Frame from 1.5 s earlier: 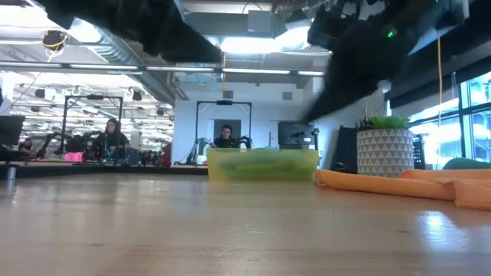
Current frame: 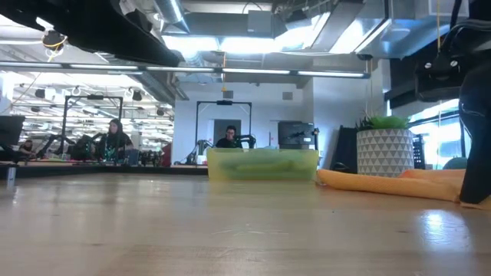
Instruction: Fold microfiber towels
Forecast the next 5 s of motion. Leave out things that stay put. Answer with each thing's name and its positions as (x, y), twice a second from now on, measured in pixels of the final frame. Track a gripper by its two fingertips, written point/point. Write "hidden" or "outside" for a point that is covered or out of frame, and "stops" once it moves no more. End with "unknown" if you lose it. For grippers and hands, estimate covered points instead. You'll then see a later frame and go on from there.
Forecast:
orange microfiber towel: (437, 187) (416, 183) (395, 179) (357, 186) (306, 204) (283, 209) (269, 210) (275, 192) (271, 192) stops
robot's left gripper: (178, 64)/(169, 60) (192, 73)/(186, 74) (189, 60)/(184, 67) (178, 18)/(176, 20) (179, 30)/(177, 32) (179, 31)/(177, 33) (181, 37)/(179, 38) (181, 39)/(179, 40) (146, 64)/(135, 62) (138, 65)/(128, 67) (138, 26)/(130, 25)
robot's right gripper: (473, 208)/(476, 205) (390, 187)/(390, 187) (256, 105)/(257, 106) (179, 120)/(177, 122) (67, 90)/(67, 96) (182, 107)/(183, 117) (313, 190)/(310, 183) (288, 183)/(289, 180) (281, 150)/(281, 148) (367, 111)/(367, 107) outside

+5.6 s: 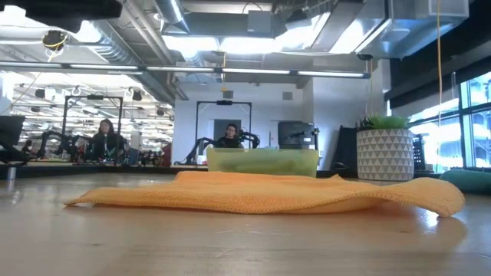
orange microfiber towel: (270, 192) (270, 192) (270, 192) (270, 192) (270, 192) (269, 190) (269, 189) (271, 188) (269, 190) (259, 181) (256, 174)
robot's left gripper: (119, 10)/(109, 2) (155, 31)/(148, 25) (127, 108)/(109, 115) (112, 163)/(75, 179) (134, 165)/(105, 181) (132, 167)/(104, 183) (115, 167)/(83, 184) (106, 167)/(72, 185) (114, 159)/(80, 175) (214, 78)/(201, 80) (252, 55)/(249, 47)
robot's right gripper: outside outside outside/(464, 120) (486, 183)/(437, 160) (463, 207)/(420, 177) (431, 196)/(393, 162) (423, 182)/(388, 149) (419, 159)/(409, 150) (419, 167)/(415, 164) (333, 116)/(332, 114) (302, 99)/(302, 98)

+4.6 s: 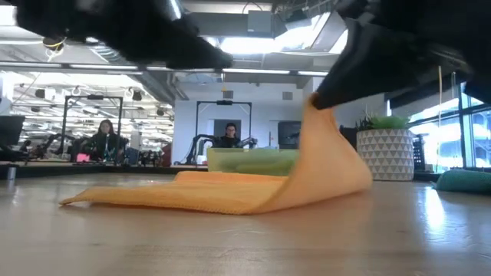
orange microfiber towel: (256, 179) (256, 173) (257, 167) (257, 161) (259, 161) (261, 162) (262, 163) (265, 162) (265, 151) (263, 143) (268, 156)
robot's left gripper: (231, 64)/(221, 61) (262, 58)/(261, 51) (290, 100)/(295, 100) (285, 111)/(288, 111) (241, 135)/(234, 143) (184, 161)/(173, 171) (129, 171)/(110, 183) (115, 170)/(114, 171) (73, 172)/(73, 172) (15, 77)/(15, 77) (146, 120)/(146, 120)
robot's right gripper: (318, 107)/(317, 106) (298, 101)/(298, 100) (299, 98)/(299, 97) (312, 91)/(312, 90) (326, 97)/(326, 96) (332, 101)/(332, 99) (339, 103)/(339, 102) (357, 105)/(356, 104) (431, 110)/(428, 110) outside (366, 96)/(366, 95)

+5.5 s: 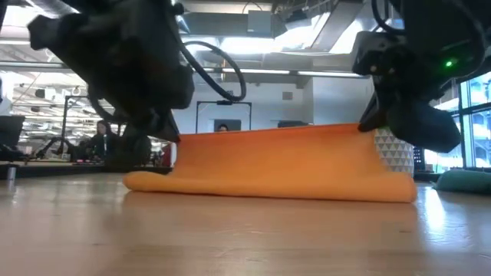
orange microfiber towel: (273, 169) (276, 172) (277, 175) (279, 178) (279, 179) (279, 180) (279, 183) stops
robot's left gripper: (176, 140)/(176, 140) (184, 146)/(184, 146) (180, 152)/(180, 152) (174, 145)/(172, 151) (175, 140)/(174, 147) (174, 109)/(174, 110) (186, 95)/(187, 95) (222, 69)/(224, 67) (222, 73)/(224, 72) (222, 70)/(223, 68) (222, 69)/(224, 68)
robot's right gripper: (363, 130)/(363, 128) (359, 141)/(358, 140) (355, 145)/(355, 144) (353, 146)/(352, 141) (353, 145)/(353, 139) (361, 157)/(362, 150) (351, 154)/(351, 143) (370, 146)/(370, 145) (356, 149)/(358, 149) (354, 170)/(358, 170) (355, 173)/(355, 173)

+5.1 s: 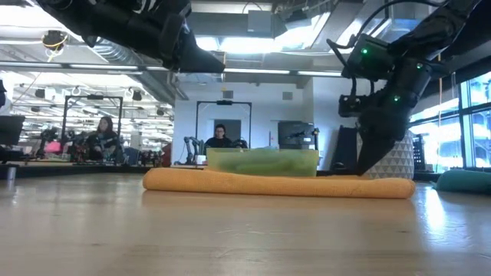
orange microfiber towel: (279, 185) (279, 185) (279, 185) (279, 185) (279, 184) (285, 176) (298, 163) (310, 169) (324, 190) (335, 209) (338, 205)
robot's left gripper: (222, 70)/(223, 69) (223, 67)/(224, 66) (224, 68)/(225, 66) (221, 73)/(222, 72) (221, 70)/(221, 68) (212, 81)/(212, 78) (208, 62)/(205, 57) (193, 34)/(188, 25) (141, 67)/(130, 55) (114, 35)/(98, 17) (150, 52)/(142, 39)
robot's right gripper: (356, 174)/(356, 174) (346, 164)/(346, 164) (351, 157)/(351, 157) (352, 176)/(353, 173) (350, 178)/(350, 177) (337, 160)/(337, 160) (340, 75)/(339, 76) (408, 117)/(406, 118) (458, 151)/(453, 154) outside outside

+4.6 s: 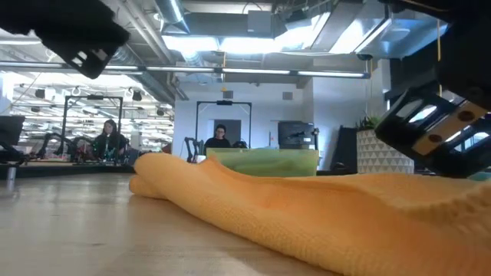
orange microfiber towel: (338, 212) (338, 203) (338, 176) (315, 221) (315, 221) (311, 220) (296, 209) (247, 195) (247, 198) (246, 201) (245, 204)
robot's left gripper: (125, 39)/(112, 23) (150, 52)/(142, 39) (150, 57)/(142, 44) (151, 80)/(146, 72) (157, 90)/(154, 84) (164, 102)/(162, 102) (181, 113)/(180, 116) (150, 153)/(147, 158) (156, 158)/(149, 162) (121, 192)/(114, 193) (43, 198)/(24, 195)
robot's right gripper: outside outside outside (262, 43)/(255, 73) (248, 157)/(246, 160) (228, 191)/(231, 191) (226, 191)/(229, 189) (226, 181)/(230, 177) (231, 157)/(237, 147) (242, 175)/(248, 167) (240, 185)/(247, 180)

